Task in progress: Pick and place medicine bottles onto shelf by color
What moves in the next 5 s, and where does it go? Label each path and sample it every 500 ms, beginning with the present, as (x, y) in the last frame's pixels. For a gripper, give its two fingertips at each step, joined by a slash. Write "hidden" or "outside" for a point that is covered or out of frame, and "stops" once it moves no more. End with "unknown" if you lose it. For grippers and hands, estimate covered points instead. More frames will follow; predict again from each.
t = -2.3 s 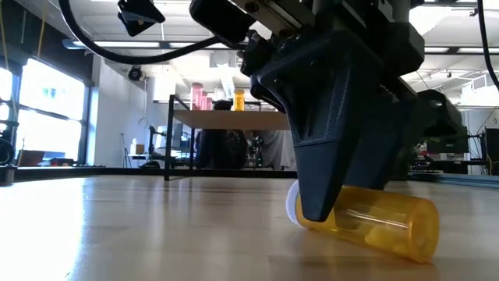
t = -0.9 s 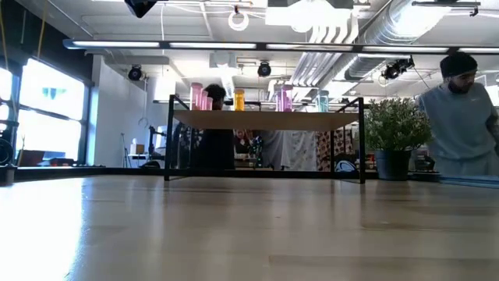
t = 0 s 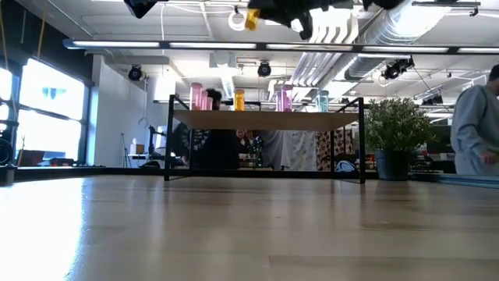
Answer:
orange medicine bottle: (253, 16) (253, 61) (241, 75) (237, 93) (237, 98) stops
robot's right gripper: (249, 6)/(254, 12) (250, 50)/(256, 54) (238, 66)/(244, 69) (234, 86)/(240, 88) (232, 92)/(237, 94) (232, 94)/(239, 96) (231, 94)/(241, 97) (231, 93)/(241, 98) (233, 94)/(243, 98) (237, 92)/(247, 95) (246, 57)/(257, 66)

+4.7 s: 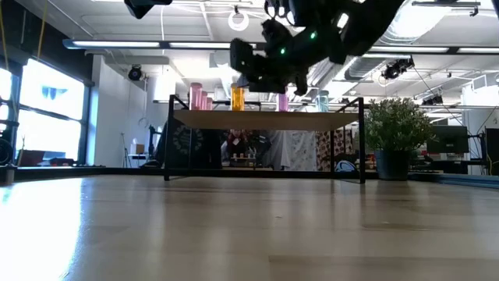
robot's left gripper: (172, 1)/outside (171, 2)/outside (170, 4)/outside (170, 4)/outside (170, 4)/outside (169, 5)/outside (168, 8)/outside (168, 11)/outside (168, 11)/outside (174, 22)/outside (177, 24)/(183, 1)
robot's right gripper: (238, 85)/(249, 89) (263, 38)/(273, 51) outside/(347, 4) (492, 15)/outside outside outside outside outside outside outside outside

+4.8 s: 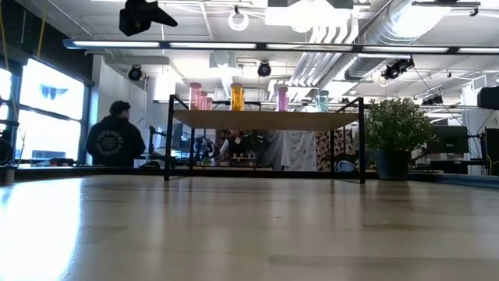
light blue medicine bottle: hidden hidden hidden (419, 79) (310, 23) hidden hidden hidden hidden hidden hidden
robot's left gripper: (177, 24)/(183, 1) (177, 24)/(183, 1) (177, 22)/outside (171, 9)/outside outside outside outside outside outside outside outside
robot's right gripper: outside outside outside (452, 106)/(432, 107) (301, 22)/(295, 23) (268, 4)/outside outside outside outside stops

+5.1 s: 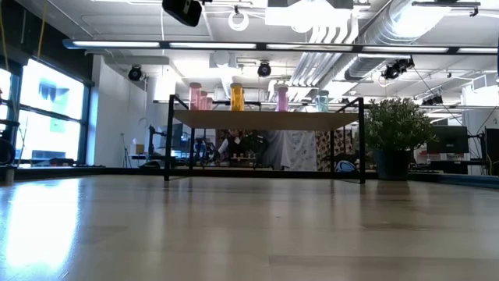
robot's left gripper: outside outside outside (254, 12)/outside (256, 10)/(259, 1) outside outside outside outside outside outside

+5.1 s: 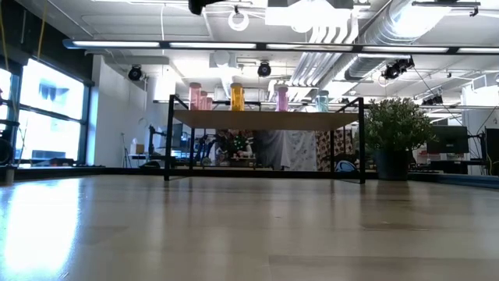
light blue medicine bottle: hidden (352, 22) (334, 70) (327, 89) (325, 97) stops
robot's left gripper: outside (241, 2)/outside (241, 2)/outside (241, 2)/outside (241, 3)/outside (240, 4)/outside (240, 5)/outside (240, 5)/outside (240, 5)/outside (198, 4)/outside (154, 33)/(145, 10)
robot's right gripper: outside (341, 16)/(347, 19) (324, 64)/(329, 67) (321, 79)/(325, 81) (323, 87)/(327, 88) (320, 93)/(325, 94) (319, 93)/(325, 94) (318, 92)/(326, 94) (322, 75)/(331, 79) (313, 10)/(322, 20) outside

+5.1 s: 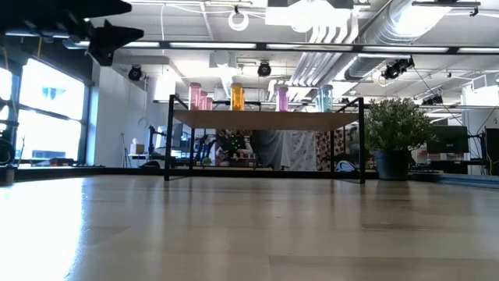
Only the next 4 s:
robot's left gripper: (147, 33)/(136, 10) (135, 56)/(123, 32) (136, 76)/(127, 55) stops
robot's right gripper: outside outside (384, 20)/(387, 34) (387, 63)/(386, 77) (392, 71)/(388, 89) stops

